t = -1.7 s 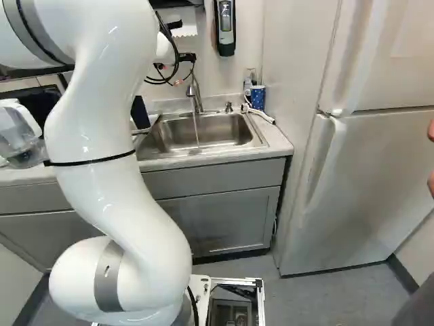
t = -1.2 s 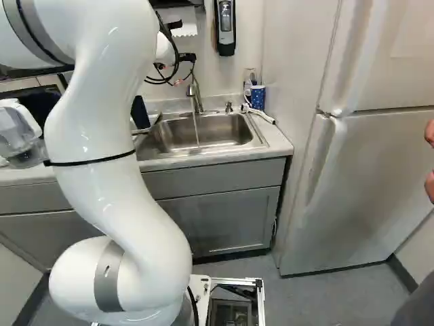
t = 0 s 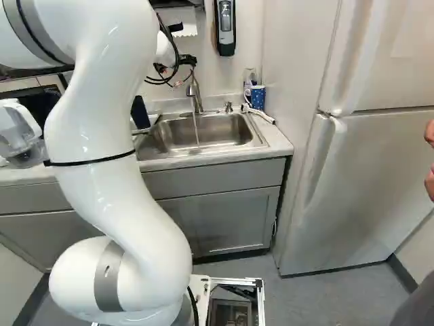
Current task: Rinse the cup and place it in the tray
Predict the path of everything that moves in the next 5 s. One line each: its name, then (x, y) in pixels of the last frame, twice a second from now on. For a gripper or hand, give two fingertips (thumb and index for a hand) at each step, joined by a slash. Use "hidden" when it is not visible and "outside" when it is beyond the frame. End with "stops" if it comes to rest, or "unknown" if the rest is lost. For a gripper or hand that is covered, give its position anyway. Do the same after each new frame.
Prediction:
hand on the left: (433, 130)/(432, 147) (433, 130)/(432, 147) (433, 130)/(430, 147) (433, 130)/(428, 144) (432, 130)/(427, 144) (432, 131)/(426, 144) (432, 132)/(426, 144) (431, 134)/(425, 146) (429, 138)/(423, 149) stops
hand on the right: (432, 166)/(428, 179) (431, 166)/(427, 179) (429, 166)/(424, 179) (427, 160)/(422, 176) (429, 159)/(422, 175) (431, 157)/(423, 175) (432, 156)/(423, 174) (429, 158)/(421, 175) (426, 162)/(420, 178) stops

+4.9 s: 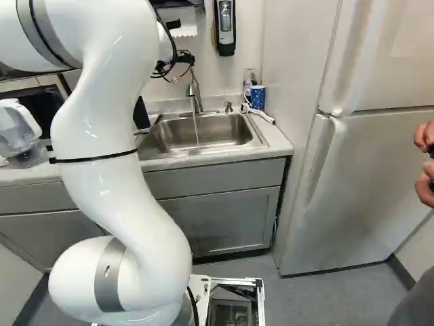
robot gripper: (163, 71)/(193, 65) (163, 73)/(192, 67) (163, 75)/(192, 69) (161, 77)/(191, 70) (153, 76)/(185, 69) (147, 77)/(179, 70) (144, 88)/(176, 80) (142, 97)/(176, 91) (148, 104)/(183, 98) (154, 111)/(190, 106) (155, 112)/(191, 108)
hand on the left: (430, 141)/(424, 151) (430, 140)/(424, 151) (430, 139)/(424, 150) (430, 139)/(424, 150) (428, 139)/(423, 150) (427, 140)/(422, 151) (426, 143)/(421, 153) (424, 146)/(419, 155) (423, 152)/(419, 162) (422, 158)/(418, 168) (426, 168)/(424, 177)
hand on the right: (426, 165)/(420, 181) (425, 164)/(420, 180) (425, 162)/(420, 179) (425, 161)/(420, 178) (426, 160)/(420, 178) (426, 160)/(419, 178) (424, 164)/(418, 180) (422, 168)/(416, 183) (427, 178)/(416, 188) (431, 188)/(417, 194) (433, 201)/(425, 206)

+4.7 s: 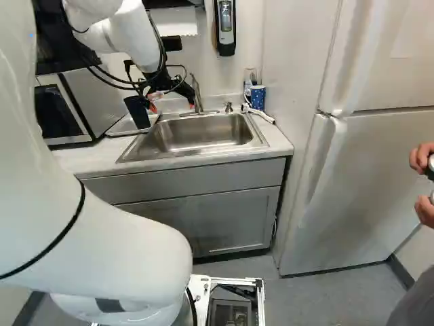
metal faucet handle: (194, 80) (195, 80) (195, 79) (198, 77) (205, 76) (216, 74) (229, 73) stops
robot gripper: (155, 112)/(191, 108) (155, 112)/(191, 108) (155, 112)/(191, 108) (155, 112)/(191, 108) (155, 112)/(191, 108) (155, 112)/(191, 108) (155, 112)/(191, 108) (155, 112)/(191, 108) (156, 113)/(191, 109) (158, 115)/(193, 110) (161, 119)/(196, 113)
hand on the left: (423, 164)/(420, 173) (429, 170)/(427, 180) (422, 168)/(420, 177) (404, 154)/(401, 161) (395, 145)/(393, 152) (397, 139)/(395, 147) (406, 139)/(403, 146) (407, 131)/(395, 143) (404, 155)/(394, 171) (416, 202)/(410, 214) (433, 242)/(432, 249)
hand on the right: (433, 194)/(420, 200) (433, 205)/(429, 210) (433, 202)/(424, 202) (431, 185)/(404, 184) (428, 173)/(394, 171) (427, 165)/(393, 163) (431, 163)/(401, 160) (427, 144)/(390, 156) (419, 162)/(395, 184) outside outside

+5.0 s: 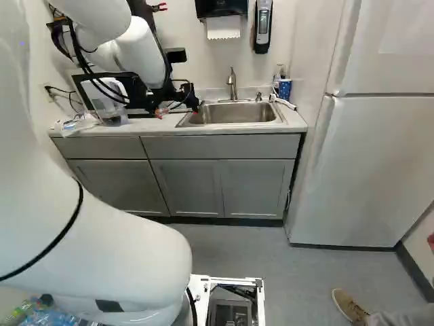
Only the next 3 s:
robot gripper: (161, 119)/(196, 113) (166, 125)/(200, 119) (172, 133)/(205, 128) (176, 142)/(209, 137) (180, 150)/(212, 145) (182, 157)/(214, 152) (183, 161)/(215, 156)

